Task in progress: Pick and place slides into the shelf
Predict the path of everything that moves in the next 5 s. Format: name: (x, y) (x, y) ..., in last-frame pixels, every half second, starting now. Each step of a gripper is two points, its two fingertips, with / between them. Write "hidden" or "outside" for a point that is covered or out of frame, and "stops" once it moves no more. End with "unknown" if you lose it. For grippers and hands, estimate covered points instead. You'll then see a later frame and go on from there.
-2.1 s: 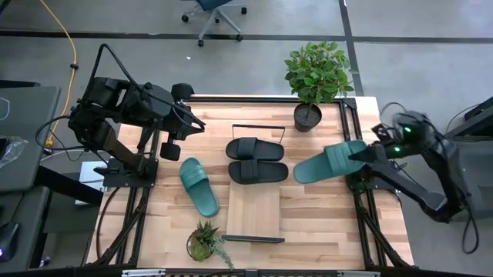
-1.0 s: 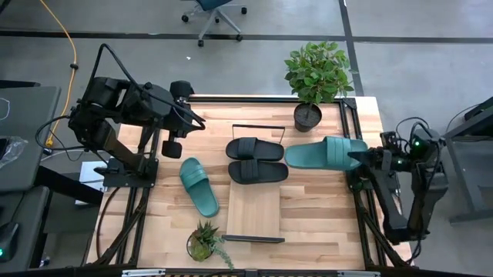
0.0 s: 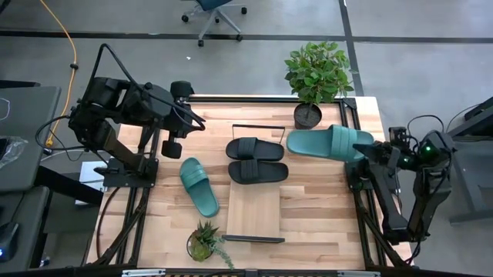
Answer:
teal slide sandal: (330, 144) (330, 141) (329, 124) (324, 99) (314, 96) (289, 109) (274, 137) (266, 163) (259, 189) (254, 215) (255, 220)
robot's right gripper: (351, 144)/(351, 144) (352, 142)/(352, 142) (351, 128)/(351, 128) (351, 100)/(351, 100) (345, 93)/(345, 93) (317, 106)/(317, 106) (296, 137)/(296, 137) (291, 166)/(291, 166) (277, 192)/(277, 192) (270, 216)/(270, 216) (270, 222)/(270, 222)

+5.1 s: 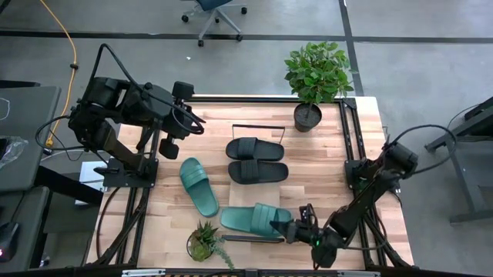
robot's right gripper: (270, 223)/(270, 223) (272, 226)/(272, 226) (274, 228)/(274, 228) (276, 228)/(276, 228) (277, 226)/(279, 226) (278, 222)/(280, 222) (281, 219)/(283, 219) (282, 215)/(285, 215) (274, 216)/(276, 215) (279, 212)/(281, 211) (282, 200)/(284, 199)

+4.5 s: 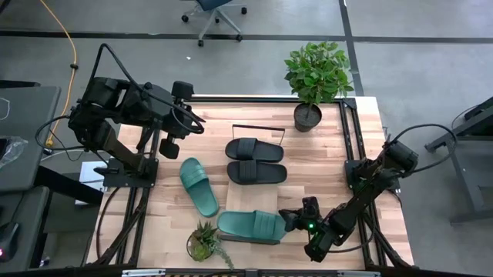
robot's left gripper: (205, 122)/(204, 127) (196, 120)/(196, 125) (192, 143)/(193, 146) (191, 142)/(192, 144) (192, 151)/(194, 152) (205, 162)/(207, 163) (215, 173)/(218, 174) (202, 190)/(204, 193) (196, 186)/(197, 189) (194, 185)/(195, 188) (194, 177)/(197, 186)
robot's right gripper: (279, 212)/(281, 211) (282, 200)/(284, 199) (288, 192)/(290, 190) (289, 191)/(291, 189) (306, 170)/(307, 168) (312, 166)/(312, 163) (320, 178)/(318, 175) (321, 180)/(319, 176) (321, 179)/(319, 175) stops

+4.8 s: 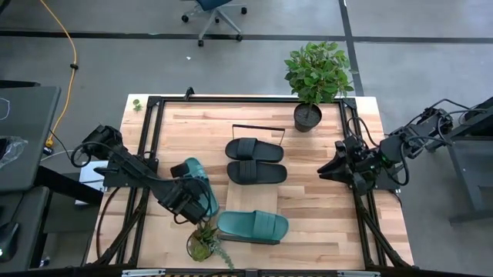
teal slide sandal: (199, 187) (199, 187) (199, 187) (198, 185) (196, 181) (200, 175) (208, 167) (213, 163) (222, 164) (236, 173) (243, 187)
robot's left gripper: (194, 182)/(196, 188) (195, 172)/(200, 184) (198, 177)/(200, 187) (193, 174)/(195, 179) (191, 172)/(192, 173) (189, 169)/(189, 170) (205, 161)/(205, 161) (207, 155)/(207, 155) (219, 161)/(219, 161) (234, 171)/(234, 171) (243, 186)/(243, 186)
robot's right gripper: (319, 176)/(318, 172) (319, 176)/(318, 172) (319, 175)/(317, 172) (319, 175)/(317, 172) (319, 175)/(317, 171) (318, 173)/(317, 170) (317, 170)/(316, 166) (315, 154)/(316, 151) (315, 149)/(316, 147) (311, 150)/(312, 148) (307, 152)/(309, 150)

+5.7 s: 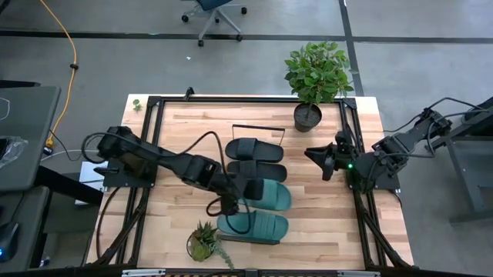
robot's left gripper: (257, 193)/(257, 193) (262, 196)/(262, 196) (263, 190)/(263, 190) (261, 194)/(261, 194) (259, 194)/(259, 194) (259, 195)/(258, 195) (259, 196)/(255, 196) (258, 179)/(256, 180) (232, 137)/(232, 138) (202, 132)/(202, 132) (211, 130)/(211, 130)
robot's right gripper: (304, 152)/(306, 150) (303, 152)/(305, 150) (302, 153)/(304, 151) (303, 153)/(304, 151) (303, 153)/(305, 151) (303, 152)/(305, 150) (303, 152)/(305, 150) (300, 159)/(302, 157) (293, 177)/(294, 177) (308, 151)/(308, 151) (307, 128)/(307, 128)

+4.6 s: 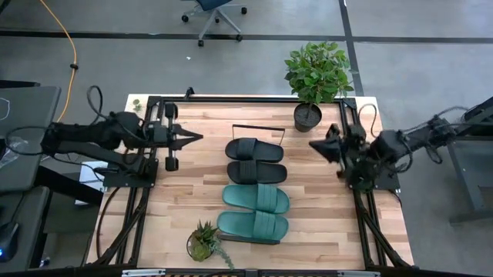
robot's left gripper: (204, 135)/(204, 135) (211, 128)/(211, 128) (211, 136)/(211, 136) (202, 140)/(202, 140) (201, 143)/(201, 143) (199, 150)/(199, 150) (199, 155)/(199, 155) (199, 161)/(199, 161) (198, 154)/(198, 154) stops
robot's right gripper: (309, 143)/(309, 143) (302, 128)/(302, 128) (301, 136)/(301, 136) (308, 137)/(308, 137) (306, 148)/(306, 148) (306, 147)/(306, 147) (308, 143)/(308, 143) (308, 143)/(308, 143) (308, 142)/(308, 142) (311, 145)/(311, 145) (312, 154)/(312, 154)

